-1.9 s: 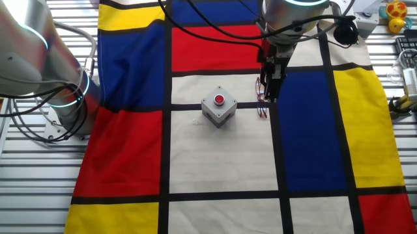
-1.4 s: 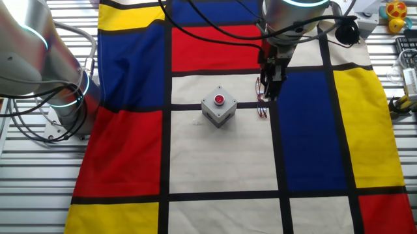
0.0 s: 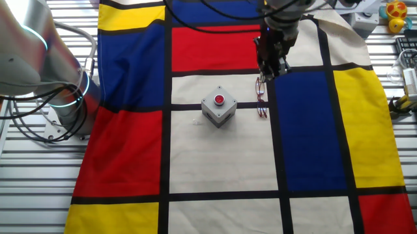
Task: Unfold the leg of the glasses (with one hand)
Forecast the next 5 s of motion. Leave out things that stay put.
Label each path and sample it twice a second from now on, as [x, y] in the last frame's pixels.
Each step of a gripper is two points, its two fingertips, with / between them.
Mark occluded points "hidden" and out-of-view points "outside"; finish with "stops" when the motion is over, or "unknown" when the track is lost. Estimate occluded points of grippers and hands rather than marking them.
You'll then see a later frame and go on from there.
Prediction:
black two-finger gripper: [262, 78]/[267, 81] [262, 77]/[268, 81] [261, 76]/[268, 81] [260, 78]/[268, 82] [259, 79]/[267, 83] [257, 81]/[267, 84] [255, 85]/[265, 87] stops

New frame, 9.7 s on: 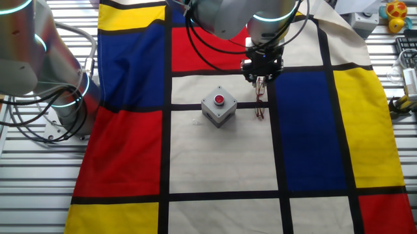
black two-finger gripper: [255, 86]/[265, 86] [257, 86]/[261, 86] [258, 86]/[261, 86] [258, 86]/[261, 86] [258, 86]/[261, 86] [258, 85]/[261, 85] [258, 83]/[261, 83] [260, 81]/[263, 81] [261, 78]/[265, 78] stops

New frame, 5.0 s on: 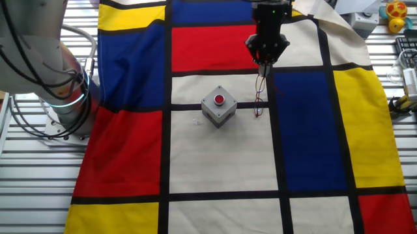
black two-finger gripper: [262, 77]/[265, 77] [262, 77]/[265, 77] [262, 76]/[266, 76] [264, 74]/[267, 74] [265, 71]/[268, 71] [261, 71]/[272, 71] [259, 68]/[274, 68] [257, 66]/[275, 65] [258, 69]/[276, 68] [259, 73]/[278, 73] [258, 78]/[278, 79]

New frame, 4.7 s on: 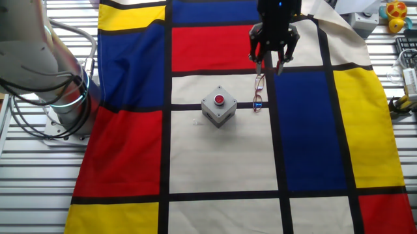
black two-finger gripper: [259, 75]/[278, 75] [258, 81]/[278, 83] [260, 88]/[281, 91] [259, 91]/[280, 95] [259, 94]/[278, 99] [257, 98]/[274, 103] [254, 100]/[269, 104] [250, 102]/[267, 106] stops

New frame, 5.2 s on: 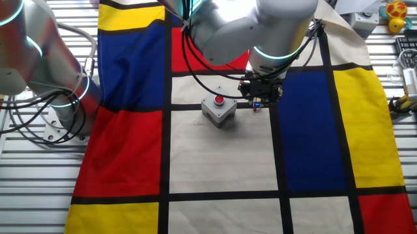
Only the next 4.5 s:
red-framed glasses: [263, 90] [263, 90] [263, 89] [264, 88] [265, 87] [266, 86] [268, 84] [269, 83] hidden hidden
black two-finger gripper: [251, 103]/[263, 106] [254, 104]/[260, 105] [255, 104]/[259, 104] [256, 102]/[260, 103] [257, 101]/[261, 102] [258, 100]/[262, 101] [260, 98]/[264, 99] [263, 96]/[266, 97] [266, 95]/[270, 96] [269, 95]/[273, 96]

